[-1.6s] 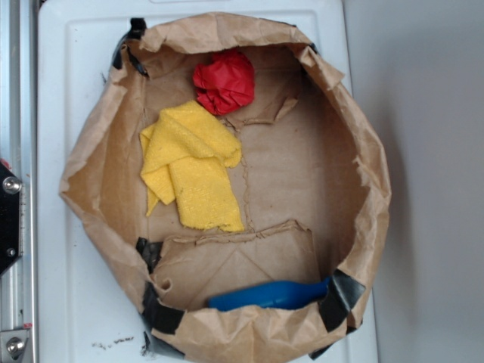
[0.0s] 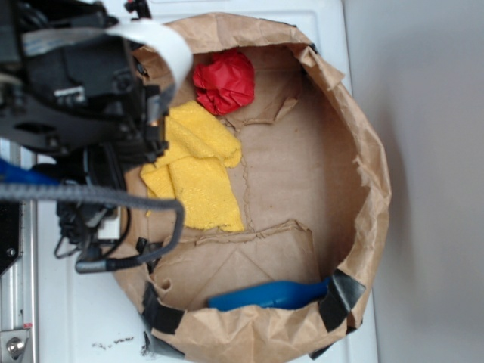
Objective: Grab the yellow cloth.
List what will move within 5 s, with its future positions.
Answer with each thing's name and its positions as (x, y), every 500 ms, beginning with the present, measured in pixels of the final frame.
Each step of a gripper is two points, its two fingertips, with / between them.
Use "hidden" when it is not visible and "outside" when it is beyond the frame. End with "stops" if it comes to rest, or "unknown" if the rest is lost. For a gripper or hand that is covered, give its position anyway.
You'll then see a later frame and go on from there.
red crumpled paper ball: (224, 82) (224, 82) hidden hidden hidden hidden hidden (215, 80) (214, 85) (218, 79) (219, 80)
black robot gripper: (121, 106)/(113, 208) (123, 107)/(115, 209) (189, 98)/(181, 185) (276, 100)/(271, 177) (258, 108)/(249, 184) (222, 111)/(209, 190) (180, 109)/(169, 188) (151, 111)/(143, 190) (145, 127)/(142, 203) (184, 128)/(181, 193) (187, 143)/(185, 175)

